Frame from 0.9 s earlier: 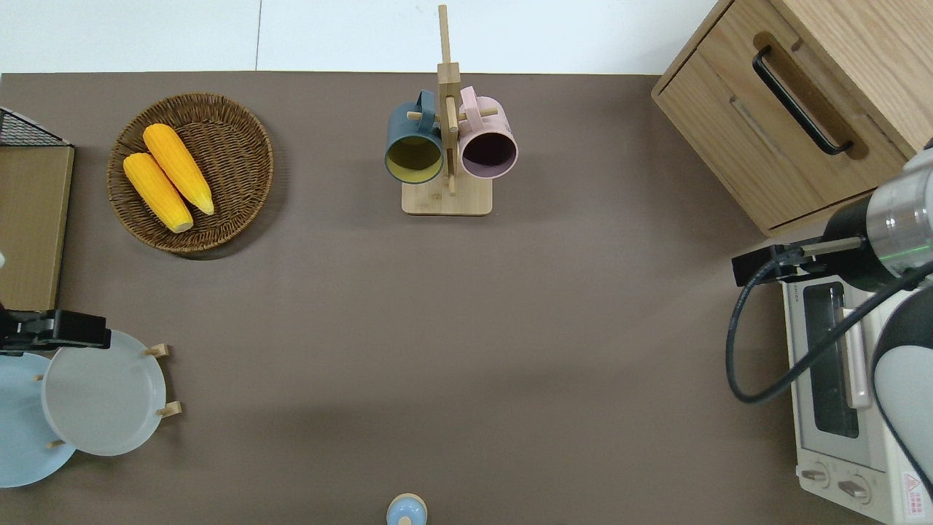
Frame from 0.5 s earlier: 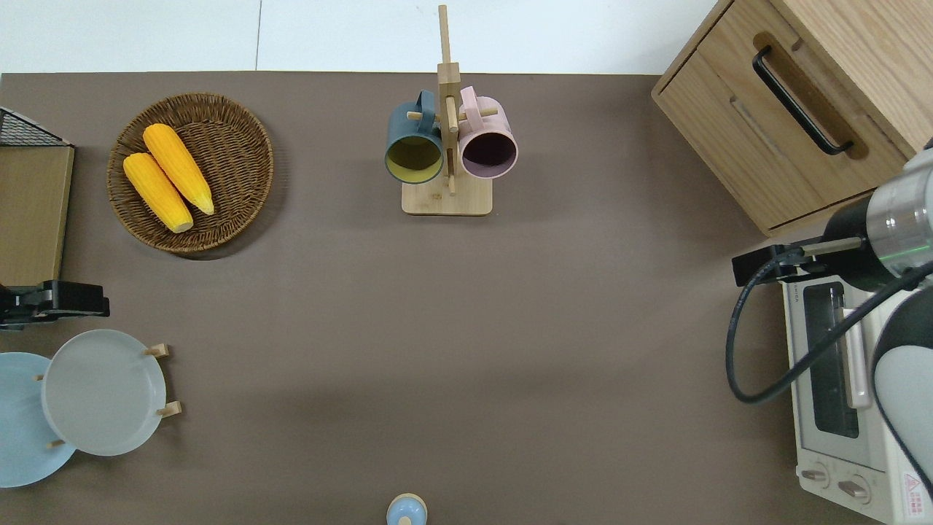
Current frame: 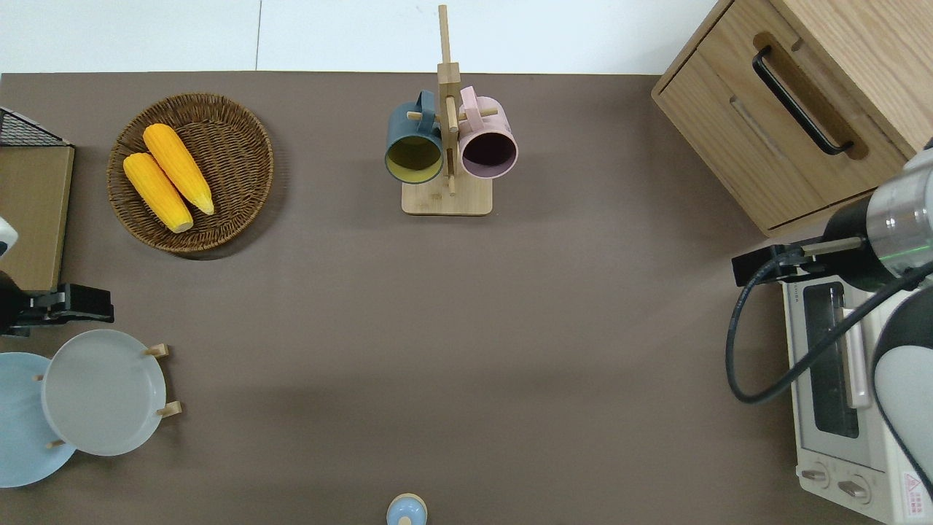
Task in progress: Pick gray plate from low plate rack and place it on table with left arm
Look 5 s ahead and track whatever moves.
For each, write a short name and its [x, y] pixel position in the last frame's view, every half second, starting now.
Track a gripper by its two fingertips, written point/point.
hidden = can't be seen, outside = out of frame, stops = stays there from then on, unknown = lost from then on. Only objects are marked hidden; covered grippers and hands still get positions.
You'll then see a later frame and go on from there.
gray plate: [103, 392] [103, 392] [103, 392] [103, 392] [103, 392] [101, 389] [98, 385] [131, 375] [164, 364] [200, 357] [241, 355]
robot's left gripper: [108, 316]/[30, 329] [107, 358]/[28, 367] [88, 394]/[5, 402] [80, 401]/outside [85, 399]/[27, 408] [63, 401]/[53, 402] [59, 396]/[49, 397] [49, 395]/[38, 396] [91, 381]/[81, 383] [163, 367]/[155, 370] [217, 349]/[210, 352]

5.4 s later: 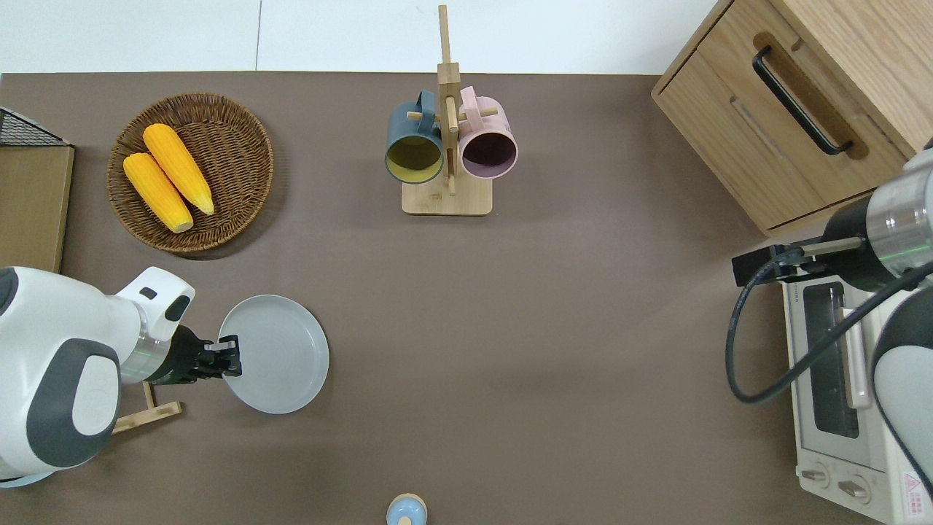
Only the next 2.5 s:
gray plate: [274, 354] [283, 368] [292, 374] stops
robot's left gripper: [237, 370]/[231, 372] [248, 387]/[241, 390] [266, 395]/[230, 407] [256, 382]/[202, 397] [211, 342]/[147, 356] [147, 320]/[72, 339]

